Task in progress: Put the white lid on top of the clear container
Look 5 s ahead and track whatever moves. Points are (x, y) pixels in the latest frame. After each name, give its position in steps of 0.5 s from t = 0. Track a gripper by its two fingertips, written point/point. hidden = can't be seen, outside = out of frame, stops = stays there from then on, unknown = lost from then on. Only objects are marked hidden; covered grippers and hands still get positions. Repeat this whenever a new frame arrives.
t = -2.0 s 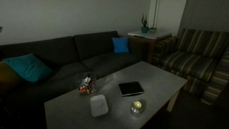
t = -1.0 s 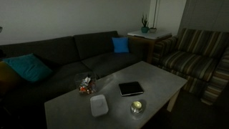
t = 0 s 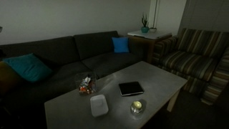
gripper: outside (51, 12)/(37, 4) (59, 15)/(45, 10) (67, 36)/(56, 33) (68, 49)/(58, 45) (76, 55)/(66, 52) (93, 73)/(83, 68) (94, 73)/(85, 68) (95, 74)/(85, 69) (96, 88)/(85, 82) (97, 96)/(87, 90)

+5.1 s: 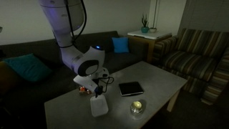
gripper: (97, 96)/(87, 90) (97, 96)/(87, 90) (97, 96)/(87, 90) (102, 101)/(92, 96) (106, 104)/(96, 98) (106, 104)/(98, 98) (105, 105)/(98, 99) (105, 106)/(98, 99) (103, 105)/(99, 101) stops

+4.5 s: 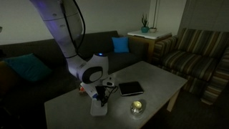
white lid: (99, 105) (100, 104) (101, 102) (102, 100) (102, 93) (102, 85) (101, 79) (104, 75) (107, 72) (105, 59) (97, 62)
gripper: (103, 105)/(99, 101) (103, 105)/(99, 101) (104, 105)/(100, 100) (106, 99)/(101, 95) (106, 90)/(100, 88) (106, 81)/(99, 81) (104, 76)/(97, 77) (104, 76)/(97, 77) (110, 68)/(103, 70) (108, 55)/(103, 58) (99, 59)/(94, 62)

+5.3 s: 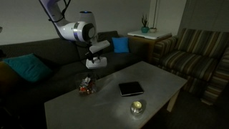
white lid: (96, 63) (96, 63) (90, 67) (84, 70) (85, 74) (85, 77) stops
gripper: (99, 59)/(94, 62) (98, 60)/(93, 63) (93, 63)/(88, 66) (88, 66)/(82, 68) (89, 71)/(83, 73) (89, 72)/(83, 74) (88, 74)/(83, 76) (89, 73)/(82, 77) (91, 73)/(80, 77) (90, 70)/(80, 74) (86, 73)/(81, 74)

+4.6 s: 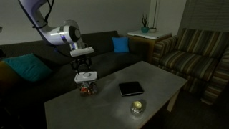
gripper: (89, 71)/(80, 74) (85, 73)/(82, 74) (87, 74)/(87, 74) (87, 75)/(87, 75) (87, 76)/(87, 76) (86, 76)/(86, 76) (86, 76)/(86, 76) (87, 76)/(87, 76) (87, 74)/(87, 74) (89, 74)/(86, 74) (92, 72)/(82, 73)

